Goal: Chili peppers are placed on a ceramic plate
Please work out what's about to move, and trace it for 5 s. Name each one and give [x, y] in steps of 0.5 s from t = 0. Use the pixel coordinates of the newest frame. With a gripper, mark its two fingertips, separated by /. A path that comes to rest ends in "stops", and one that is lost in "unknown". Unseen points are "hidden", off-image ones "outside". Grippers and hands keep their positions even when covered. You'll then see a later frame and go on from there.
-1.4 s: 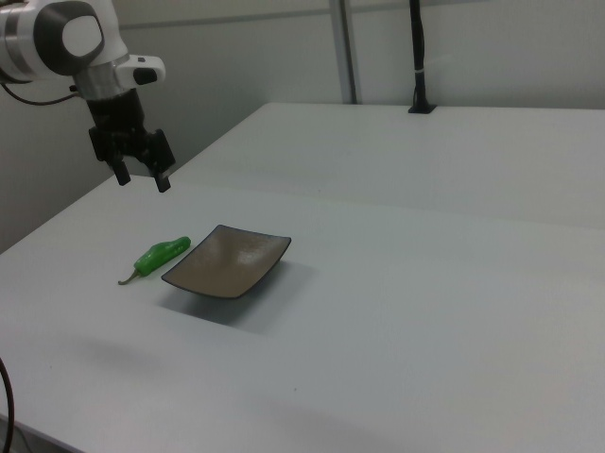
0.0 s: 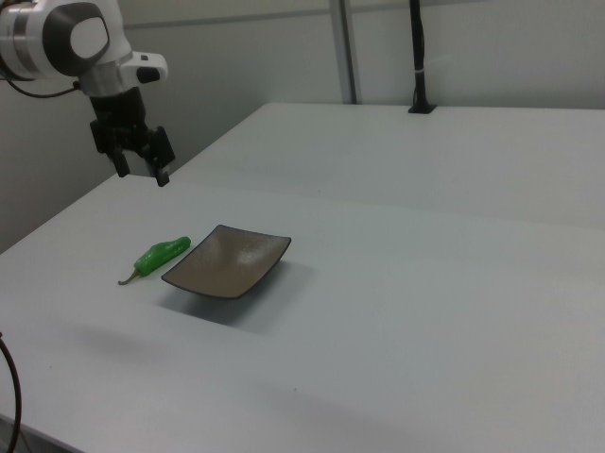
green chili pepper: [160, 257] [160, 257] [160, 257] [160, 257] [160, 257] [160, 257] [162, 258] [154, 229] [147, 199] [175, 207] [204, 217]
gripper: [164, 184]/[128, 176] [146, 187]/[115, 176] [152, 210]/[124, 197] [154, 233]/[126, 221] [161, 253]/[133, 242] [165, 266]/[141, 257] [161, 264]/[148, 259] [157, 244]/[143, 239] [146, 207]/[132, 202] [164, 193]/[147, 189] [206, 223]/[188, 219]

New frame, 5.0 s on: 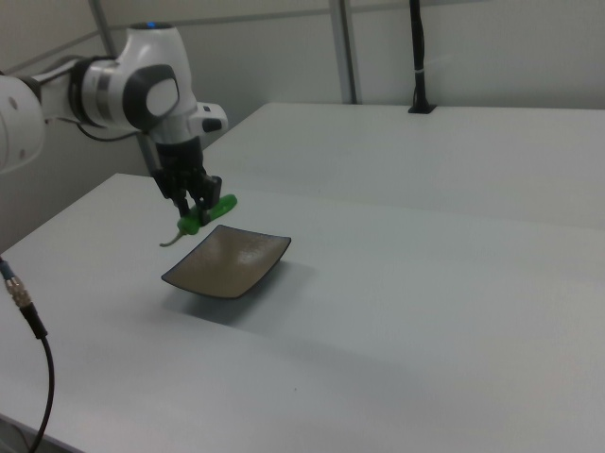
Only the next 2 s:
green chili pepper: [203, 216] [227, 236] [233, 247] [234, 255] [234, 262]
gripper: [205, 223]/[187, 218] [230, 244]/[213, 240] [240, 251]/[208, 241] [232, 220]/[197, 210] [207, 186]/[171, 173]

